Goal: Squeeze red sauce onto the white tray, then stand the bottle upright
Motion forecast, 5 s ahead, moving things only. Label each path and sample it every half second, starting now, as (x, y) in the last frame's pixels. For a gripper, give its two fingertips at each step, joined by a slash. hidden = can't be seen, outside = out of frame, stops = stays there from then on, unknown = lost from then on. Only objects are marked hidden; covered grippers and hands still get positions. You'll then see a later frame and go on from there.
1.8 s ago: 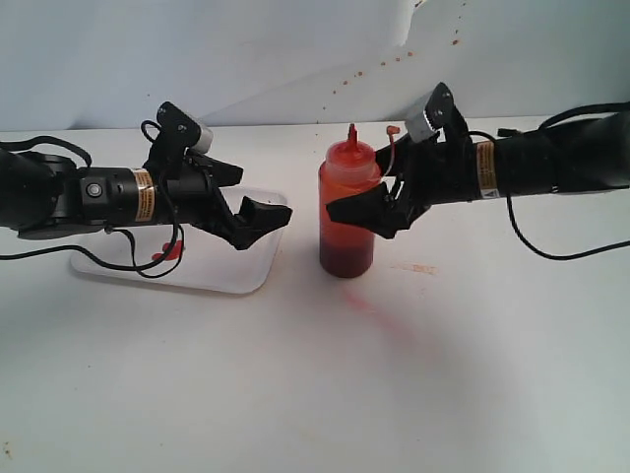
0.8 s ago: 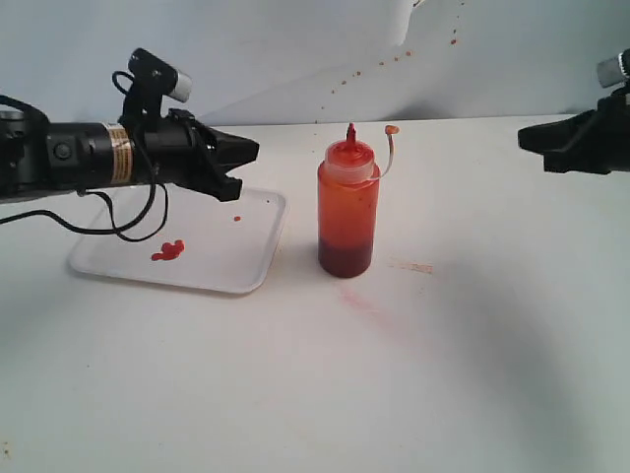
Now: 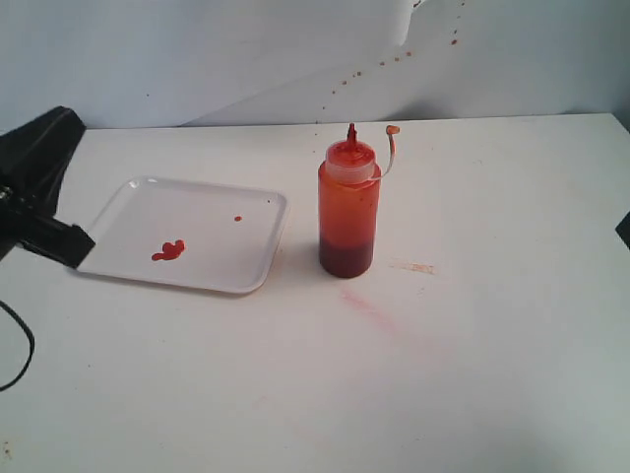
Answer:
robot's left gripper: (82, 118)/(82, 118) (122, 144)/(122, 144) (103, 124)/(103, 124) outside stops

